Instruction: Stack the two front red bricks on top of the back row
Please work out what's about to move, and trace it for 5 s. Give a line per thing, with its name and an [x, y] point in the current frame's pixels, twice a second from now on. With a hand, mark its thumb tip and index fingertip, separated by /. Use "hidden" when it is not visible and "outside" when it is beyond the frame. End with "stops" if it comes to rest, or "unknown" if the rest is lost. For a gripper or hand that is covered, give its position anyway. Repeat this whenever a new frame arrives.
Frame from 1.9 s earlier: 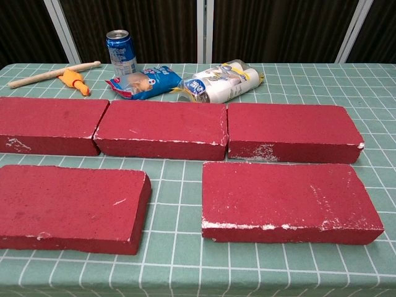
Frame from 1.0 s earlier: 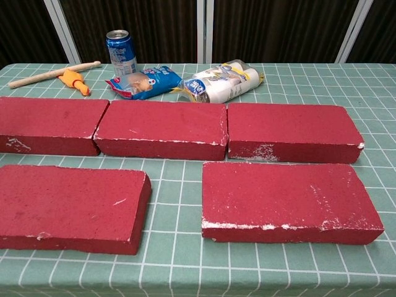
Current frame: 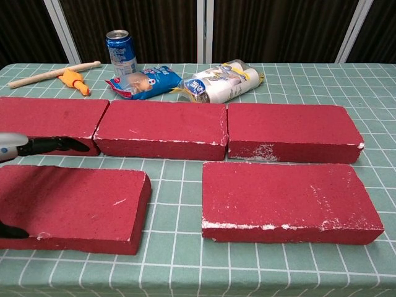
red brick with small scratch: [61, 209] [61, 209] [61, 209] [59, 209] [62, 131] [76, 101] [87, 101] [95, 107] [96, 108] [93, 108] [94, 110]
left robot hand: [28, 235]/[89, 149] [51, 244]/[111, 160] [59, 243]/[116, 163] [60, 243]/[113, 163] [57, 163]/[106, 86] [82, 122]/[122, 65] [95, 118]/[132, 68] [103, 123]/[139, 75] [103, 124]/[139, 77] [100, 125]/[136, 78] [102, 128]/[137, 80]

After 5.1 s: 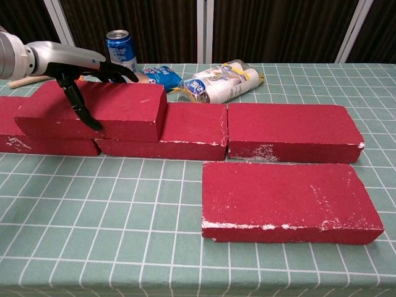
red brick with white chipped edge: [287, 203] [287, 203] [287, 203] [287, 203] [287, 203] [287, 203] [287, 203] [287, 203] [287, 203] [286, 202] [282, 188]
left robot hand: [102, 129]/[138, 81] [101, 126]/[139, 79] [101, 129]/[141, 80] [101, 129]/[141, 81] [101, 126]/[141, 77] [71, 105]/[113, 46] outside outside outside outside outside
right robot hand: outside outside outside outside outside outside outside [379, 233]/[311, 142] [339, 238]/[276, 155] [317, 236]/[260, 159] [309, 224]/[256, 141]

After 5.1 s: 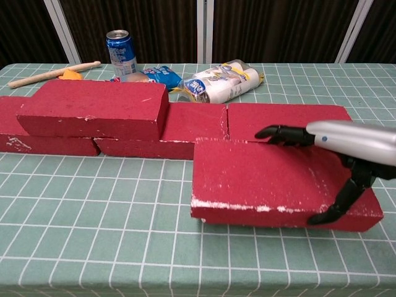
red brick with small scratch: [96, 110] [96, 110] [96, 110] [96, 110] [96, 110] [96, 110] [95, 110] [92, 110] [89, 110] stops
red brick with white chipped edge: [281, 185] [273, 88] [252, 99] [240, 105] [236, 107] [234, 110] [231, 110] [228, 110] [226, 112] stops
right robot hand: [308, 222]/[256, 136] [298, 116]/[249, 44] [273, 122]/[232, 61] [260, 124]/[220, 68] [256, 125]/[217, 72] [254, 128]/[215, 75] [250, 128]/[213, 75] [247, 128]/[210, 75] [245, 129]/[208, 77] [244, 131]/[208, 79] [244, 132]/[207, 80]

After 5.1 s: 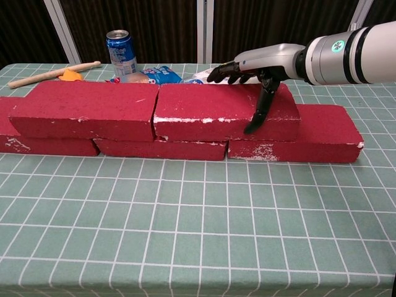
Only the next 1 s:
right robot hand: [244, 132]/[207, 80] [256, 111]/[219, 49] outside

